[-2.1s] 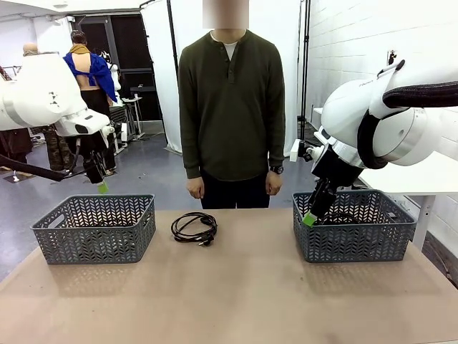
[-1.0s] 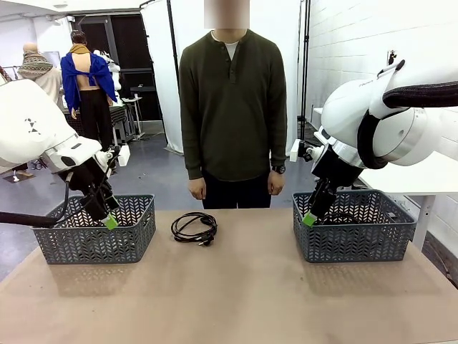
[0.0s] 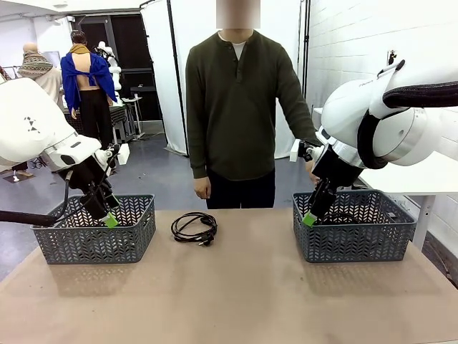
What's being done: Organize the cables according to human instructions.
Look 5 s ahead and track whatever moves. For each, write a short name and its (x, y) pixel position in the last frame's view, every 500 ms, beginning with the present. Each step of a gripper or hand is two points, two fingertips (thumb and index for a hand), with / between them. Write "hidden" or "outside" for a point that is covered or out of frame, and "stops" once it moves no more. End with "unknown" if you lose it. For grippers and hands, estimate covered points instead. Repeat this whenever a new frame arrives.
hand on the right: (313, 181)/(322, 187) (326, 182)/(339, 190) (328, 182)/(341, 191) (325, 182)/(339, 191) (322, 182)/(337, 191) stops
robot's right gripper: (311, 206)/(306, 223) (311, 206)/(306, 223) (311, 206)/(306, 223) (311, 206)/(306, 223) (290, 198)/(280, 212) (256, 191)/(238, 199) (241, 192)/(222, 201) (241, 192)/(222, 200) (242, 194)/(221, 201) (234, 205)/(211, 210) (227, 211)/(203, 215)

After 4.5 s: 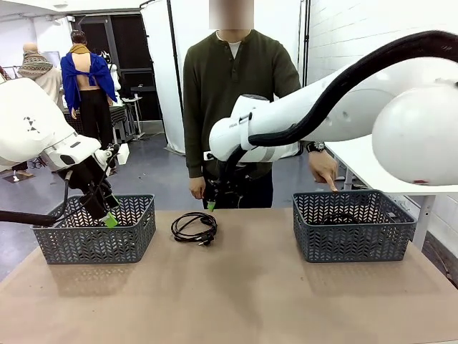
robot's right gripper: (234, 205)/(211, 210) (227, 211)/(203, 215) (224, 208)/(200, 213) (224, 208)/(200, 213) (224, 208)/(200, 213) (226, 210)/(202, 214) (230, 215)/(206, 219) (234, 220)/(210, 224) (234, 222)/(209, 225) (233, 225)/(209, 227) (233, 227)/(210, 230)

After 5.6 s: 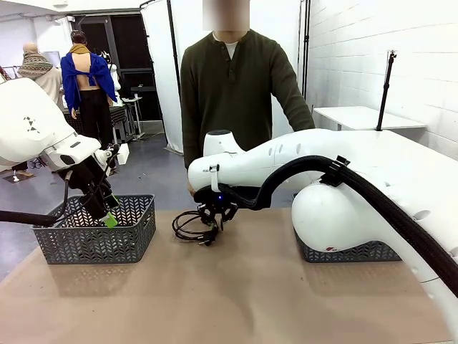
coiled black power cable: (196, 227) (198, 225) (201, 229) (205, 226) (215, 220) (236, 216) (249, 213) (248, 214) (254, 210) (283, 188) (316, 178)
hand on the right: (319, 181)/(336, 191) (319, 181)/(336, 191) (317, 182)/(333, 191) (298, 186)/(307, 193) (274, 192)/(275, 197) stops
robot's right gripper: (222, 229)/(213, 230) (217, 229)/(215, 229) (222, 223)/(220, 223) (221, 214)/(219, 215) (227, 204)/(225, 205) (248, 194)/(247, 194) (253, 191)/(253, 192) (254, 192)/(254, 193) (255, 190)/(254, 191) (285, 167)/(284, 168) (318, 157)/(318, 158)

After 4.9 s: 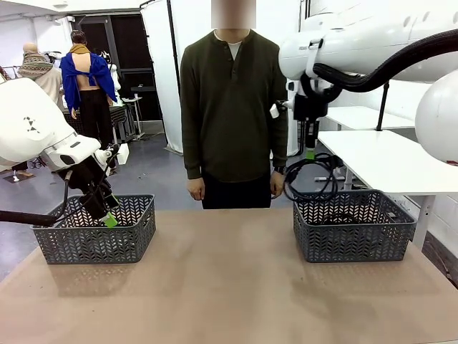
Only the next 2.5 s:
coiled black power cable: (312, 178) (333, 179) (332, 201) (332, 222) (331, 226) (331, 226)
robot's right gripper: (312, 158)/(311, 159) (330, 160)/(330, 161) (329, 166)/(329, 167) (330, 167)/(332, 170) (329, 161)/(334, 168) (328, 159)/(333, 168)

